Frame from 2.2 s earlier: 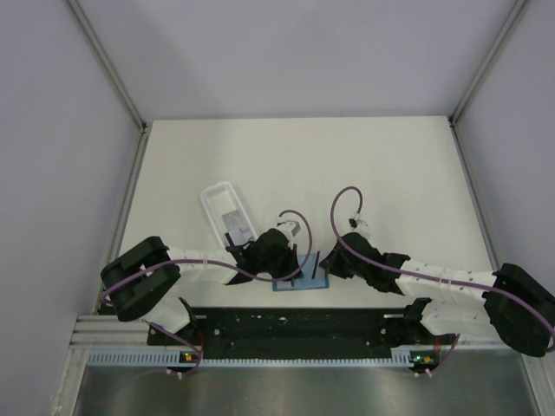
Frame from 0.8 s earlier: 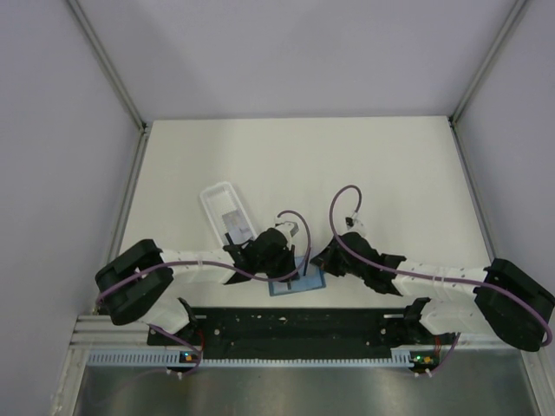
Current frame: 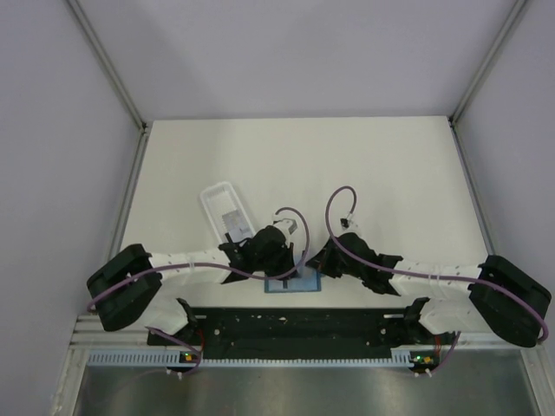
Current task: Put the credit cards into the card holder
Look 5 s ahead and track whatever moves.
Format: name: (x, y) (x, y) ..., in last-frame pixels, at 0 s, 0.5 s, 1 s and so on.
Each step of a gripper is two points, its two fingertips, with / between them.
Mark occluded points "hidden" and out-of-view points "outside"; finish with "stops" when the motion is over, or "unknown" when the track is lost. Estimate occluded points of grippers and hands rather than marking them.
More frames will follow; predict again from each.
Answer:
grey credit card with black stripe: (306, 264) (299, 263) (291, 268) (290, 264) (299, 268) (303, 275) (298, 276) (297, 275) (294, 272) (291, 269) (286, 272)
robot's left gripper: (296, 274)/(296, 274) (289, 263)/(289, 263) (269, 264)/(269, 264) (257, 277)/(257, 277) (260, 277)/(260, 277) (261, 277)/(261, 277) (264, 277)/(264, 277) stops
robot's right gripper: (307, 263)/(307, 263) (299, 261)/(299, 261) (288, 269)/(288, 269) (289, 259)/(289, 259) (298, 267)/(298, 267) (300, 273)/(300, 273) (293, 274)/(293, 274) (293, 273)/(293, 273) (290, 269)/(290, 269) (286, 269)/(286, 269) (281, 272)/(281, 272)

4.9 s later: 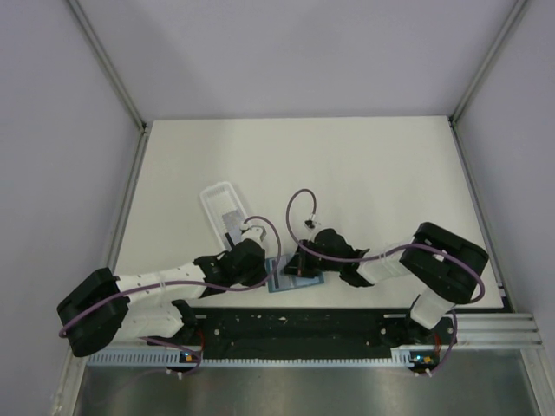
blue card holder: (295, 271) (296, 272) (296, 272) (296, 272) (297, 272) (301, 271) (310, 268) (288, 276) (263, 293) (290, 276) (303, 268)
grey credit card with black stripe: (286, 272) (287, 272) (286, 273) (285, 273) (286, 273) (290, 273) (300, 272) (282, 280) (256, 300) (283, 280) hidden
robot's left gripper: (267, 277)/(267, 277) (267, 277)/(267, 277) (267, 277)/(267, 277) (267, 277)/(267, 277) (268, 277)/(268, 277) (269, 277)/(269, 277) (284, 278)/(284, 278) (266, 265)/(266, 265) (248, 266)/(248, 266) (259, 269)/(259, 269) (283, 272)/(283, 272)
robot's right gripper: (281, 272)/(281, 272) (286, 270)/(294, 270) (293, 269)/(301, 268) (303, 261)/(311, 260) (326, 260)/(337, 259) (333, 261)/(333, 261) (334, 254)/(334, 254) (304, 257)/(304, 257) (283, 268)/(283, 268) (319, 252)/(320, 252) (324, 256)/(324, 256)

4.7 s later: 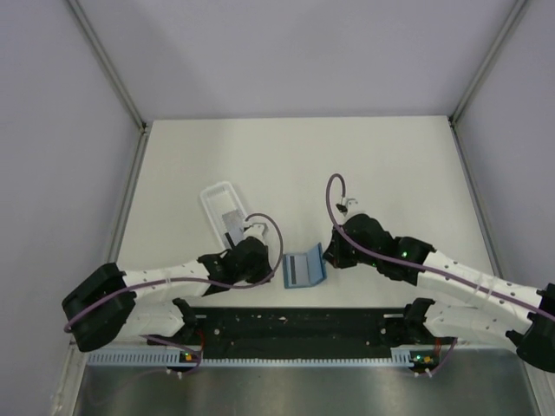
robot's left gripper: (272, 273)/(272, 273) (287, 271)/(287, 271) (283, 275)/(283, 275) (258, 273)/(258, 273) (251, 268)/(251, 268) (251, 264)/(251, 264) (260, 260)/(260, 260) (286, 255)/(286, 255) (302, 265)/(302, 265) (296, 276)/(296, 276) (294, 278)/(294, 278)
robot's right gripper: (324, 255)/(325, 255) (312, 256)/(312, 256) (289, 267)/(289, 267) (281, 277)/(285, 276) (273, 268)/(282, 265) (304, 257)/(304, 257) (301, 272)/(301, 272) (323, 249)/(325, 249) (335, 259)/(346, 259) (332, 260)/(345, 261) (320, 269)/(334, 270)

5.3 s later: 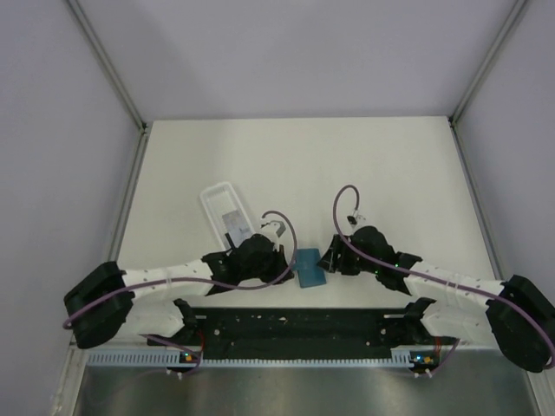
blue card holder: (310, 268) (310, 268) (310, 268) (311, 268) (316, 266) (345, 253) (345, 256) (316, 270) stops
robot's left gripper: (292, 274)/(292, 274) (303, 262)/(303, 262) (300, 266)/(300, 266) (301, 268)/(301, 268) (299, 267)/(299, 267) (288, 261)/(288, 261) (283, 262)/(283, 262) (279, 264)/(279, 264) (293, 257)/(293, 257) (308, 272)/(308, 272) (310, 274)/(310, 274)
robot's right gripper: (318, 263)/(330, 264) (321, 262)/(333, 263) (321, 262)/(333, 264) (314, 265)/(325, 267) (319, 266)/(320, 266) (361, 234)/(362, 234) (343, 261)/(347, 260) (314, 256)/(331, 254) (343, 257)/(353, 258) (345, 260)/(354, 262) (343, 263)/(352, 264)

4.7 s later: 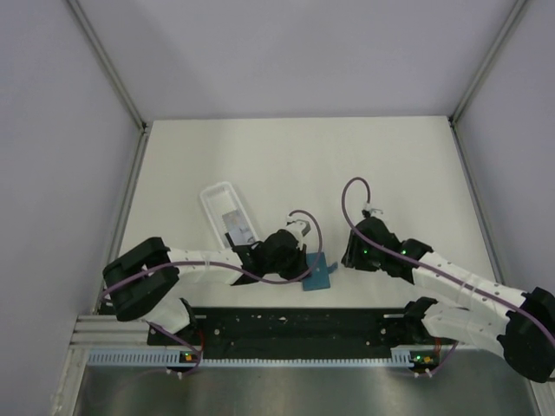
robot's right gripper: (344, 260)/(353, 261) (342, 263)/(351, 265) (331, 262)/(338, 262) (320, 266)/(325, 266) (320, 265)/(325, 265) (323, 266)/(326, 266) (319, 267)/(321, 267) (317, 269)/(320, 269) (317, 269)/(319, 269) (317, 267)/(319, 267) (313, 264)/(315, 264)

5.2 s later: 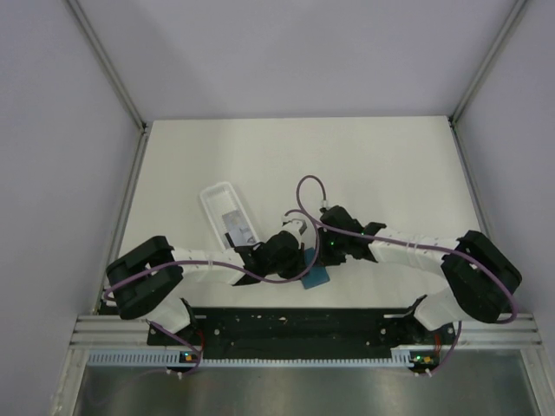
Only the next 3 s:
robot's left gripper: (307, 271)/(307, 271) (307, 271)/(307, 271) (307, 271)/(307, 271) (306, 272)/(306, 272) (306, 271)/(306, 271) (302, 262)/(302, 262) (280, 250)/(287, 251)
robot's right gripper: (312, 264)/(315, 264) (313, 264)/(314, 264) (312, 265)/(313, 265) (312, 266)/(313, 266) (311, 265)/(313, 265) (318, 247)/(325, 247) (335, 244)/(349, 246)

